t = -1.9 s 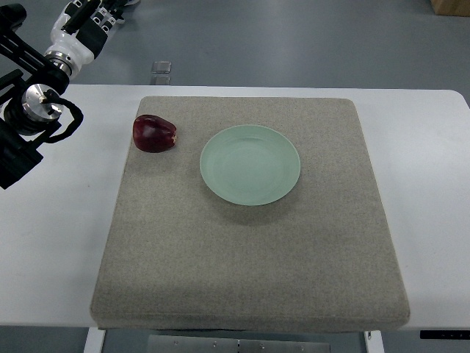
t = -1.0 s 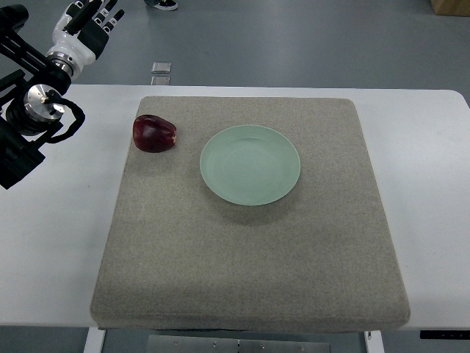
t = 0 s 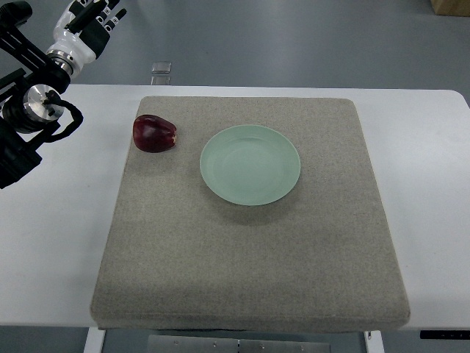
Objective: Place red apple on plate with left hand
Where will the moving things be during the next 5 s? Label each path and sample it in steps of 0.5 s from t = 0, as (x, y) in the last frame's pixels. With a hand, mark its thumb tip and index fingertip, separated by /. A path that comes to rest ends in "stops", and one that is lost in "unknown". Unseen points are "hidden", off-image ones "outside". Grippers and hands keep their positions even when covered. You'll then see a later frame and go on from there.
red apple: (154, 134) (154, 134) (154, 134) (154, 134) (154, 134) (154, 134) (154, 134) (154, 135) (152, 137) (151, 139) (164, 121)
black and white robot hand: (104, 3)/(93, 0) (133, 36)/(130, 9) (161, 70)/(167, 18) (163, 93)/(176, 41) (158, 113)/(180, 67) (147, 131)/(176, 90) (135, 143)/(168, 105) (137, 150)/(169, 114) (139, 155)/(169, 123) (141, 161)/(170, 132) (156, 143)/(184, 114)

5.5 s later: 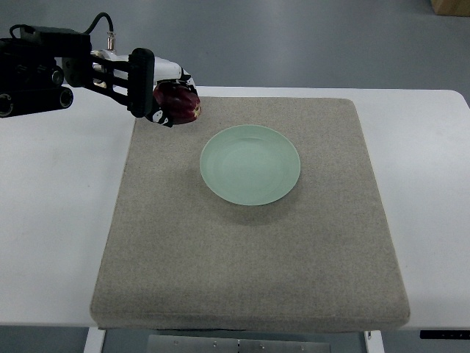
red apple: (177, 102) (228, 122) (243, 148) (242, 161) (244, 166) stops
black and white robot hand: (171, 126)/(198, 96) (219, 144)/(249, 116) (232, 169)/(264, 142) (232, 181)/(263, 154) (230, 182)/(266, 152) (236, 167)/(278, 130) (247, 118)/(280, 63) outside outside outside (92, 5)/(78, 0)

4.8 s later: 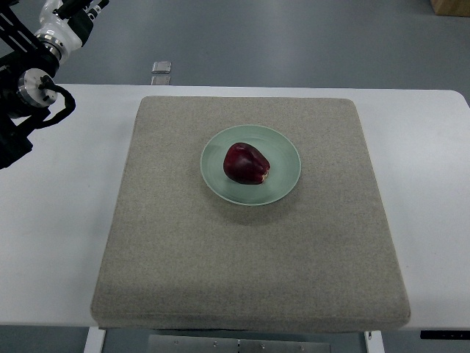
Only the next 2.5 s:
black and white robot hand: (88, 0)/(76, 0) (98, 12)/(83, 0) (96, 18)/(83, 1) (98, 21)/(86, 1) (103, 21)/(91, 1) (107, 20)/(95, 0)

